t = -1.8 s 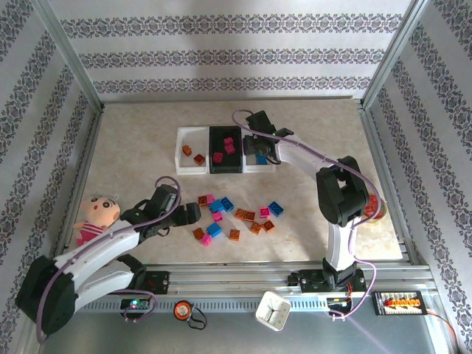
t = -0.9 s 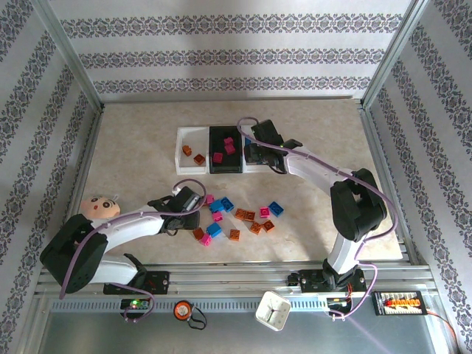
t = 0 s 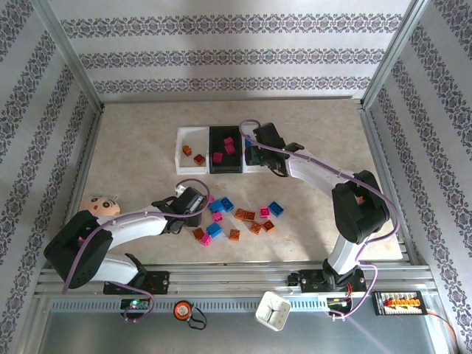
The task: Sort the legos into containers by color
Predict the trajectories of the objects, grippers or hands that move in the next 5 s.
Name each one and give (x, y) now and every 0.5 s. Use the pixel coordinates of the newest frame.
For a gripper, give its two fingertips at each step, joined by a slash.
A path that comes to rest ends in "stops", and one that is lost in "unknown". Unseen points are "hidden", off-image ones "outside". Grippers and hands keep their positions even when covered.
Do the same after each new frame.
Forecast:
blue lego brick: (226, 204) (226, 204) (226, 204) (226, 204) (226, 204) hidden hidden hidden hidden hidden (252, 157)
robot's left gripper: (183, 214)/(196, 215) (196, 199)/(204, 200) (225, 145)/(232, 146) (221, 134)/(235, 134) (201, 147)/(226, 147) (170, 186)/(194, 183) (165, 190)/(190, 186) (164, 191)/(189, 187) (164, 194)/(189, 190) (167, 198)/(192, 194) (179, 205)/(201, 203)
robot's right gripper: (251, 155)/(268, 154) (255, 157)/(272, 156) (262, 172)/(279, 171) (262, 191)/(279, 189) (247, 204)/(263, 200) (227, 210)/(239, 203) (223, 210)/(234, 202) (223, 205)/(230, 200) (240, 188)/(245, 185) (254, 151)/(260, 150) (249, 150)/(266, 149)

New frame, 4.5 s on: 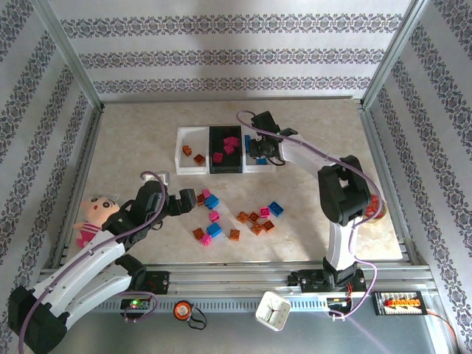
pink lego brick: (206, 240) (206, 240) (206, 240) hidden hidden hidden hidden hidden (229, 155) stops
robot's left gripper: (167, 198)/(192, 194) (180, 205)/(201, 203) (187, 205)/(204, 204) (193, 232)/(209, 235) (197, 241)/(212, 245) (205, 239)/(209, 241) (212, 191)/(216, 191) (225, 153)/(230, 153) (215, 150)/(233, 149) (168, 188)/(193, 184) (156, 203)/(180, 196)
robot's right gripper: (255, 151)/(261, 150) (249, 150)/(266, 149) (251, 162)/(268, 160) (252, 164)/(270, 163) (253, 164)/(271, 163) (255, 164)/(273, 163) (258, 166)/(276, 165) (259, 175)/(277, 174) (251, 184)/(269, 182) (211, 201)/(227, 193) (206, 205)/(219, 198)

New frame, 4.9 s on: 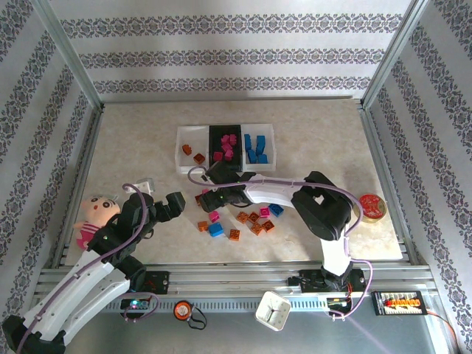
orange lego brick: (200, 199) (200, 199) (200, 199) (200, 199) hidden hidden hidden hidden hidden hidden (201, 143)
robot's left gripper: (156, 202)/(180, 196) (156, 204)/(180, 197) (163, 205)/(186, 199) (170, 207)/(193, 202) (187, 205)/(204, 204) (192, 199)/(208, 200) (195, 199)/(203, 199) (188, 173)/(197, 173) (188, 144)/(196, 143) (180, 145)/(200, 141) (158, 181)/(182, 172)
robot's right gripper: (206, 204)/(220, 196) (213, 204)/(220, 200) (243, 152)/(252, 151) (247, 145)/(263, 145) (252, 150)/(269, 151) (253, 153)/(270, 153) (253, 153)/(270, 154) (256, 157)/(273, 158) (256, 170)/(274, 170) (225, 189)/(242, 184) (199, 192)/(214, 187)

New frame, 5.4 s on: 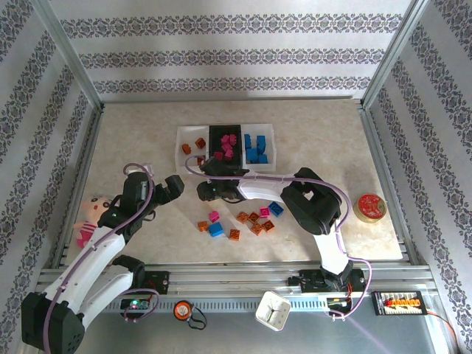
pink lego brick: (214, 216) (214, 216) (214, 216) (214, 216) (214, 216) hidden hidden hidden (229, 148) stops
robot's left gripper: (157, 191)/(179, 181) (163, 196)/(184, 187) (171, 200)/(191, 192) (186, 207)/(203, 205) (202, 211)/(218, 214) (211, 213)/(221, 217) (214, 208)/(219, 209) (222, 147)/(227, 147) (220, 137)/(235, 137) (183, 156)/(208, 153) (153, 190)/(178, 185)
robot's right gripper: (202, 192)/(209, 190) (214, 169)/(218, 168) (223, 145)/(229, 145) (222, 149)/(238, 147) (235, 164)/(251, 162) (244, 171)/(260, 169) (248, 170)/(264, 170) (253, 180)/(271, 179) (252, 196)/(270, 193) (230, 215)/(246, 207) (209, 233)/(223, 221)

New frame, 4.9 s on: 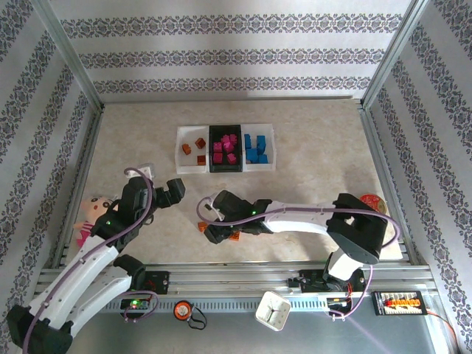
orange lego brick: (203, 226) (203, 226) (203, 226) (203, 226) hidden hidden hidden hidden hidden hidden (199, 152)
robot's left gripper: (154, 188)/(179, 182) (154, 195)/(179, 189) (156, 197)/(181, 191) (164, 199)/(188, 194) (173, 204)/(195, 200) (195, 223)/(213, 227) (200, 225)/(208, 227) (192, 182)/(199, 182) (192, 139)/(199, 137) (188, 147)/(204, 145) (220, 217)/(237, 224)
robot's right gripper: (209, 232)/(224, 220) (211, 234)/(220, 225) (225, 204)/(232, 199) (257, 142)/(265, 142) (250, 135)/(266, 136) (250, 148)/(267, 148) (254, 155)/(272, 155) (260, 164)/(278, 165) (264, 171)/(282, 172) stops

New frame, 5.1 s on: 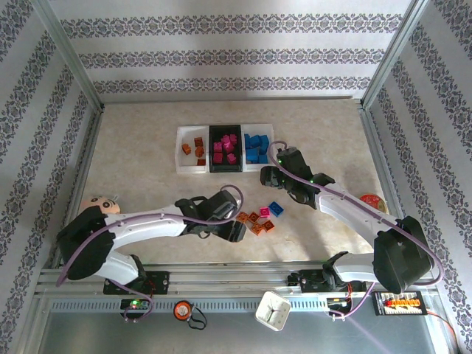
orange lego brick: (257, 229) (257, 229) (257, 229) (257, 229) (257, 229) (257, 229) hidden hidden hidden hidden (187, 161)
orange lego brick: (268, 226) (268, 226) (268, 226) (268, 226) (268, 226) (268, 226) hidden hidden (277, 219) stops
robot's left gripper: (224, 225)/(241, 232) (232, 232)/(240, 236) (211, 199)/(217, 201) (189, 145)/(195, 144) (185, 142)/(203, 138) (184, 176)/(206, 172) (179, 187)/(200, 182) (178, 187)/(200, 181) (171, 193)/(193, 187) (166, 203)/(189, 196) (168, 204)/(190, 197)
robot's right gripper: (265, 173)/(284, 175) (267, 174)/(286, 176) (268, 174)/(286, 176) (268, 176)/(287, 177) (261, 192)/(279, 192) (251, 232)/(266, 226) (253, 238)/(268, 231) (253, 233)/(261, 228) (231, 213)/(237, 209) (193, 154)/(199, 152) (181, 146)/(197, 142)

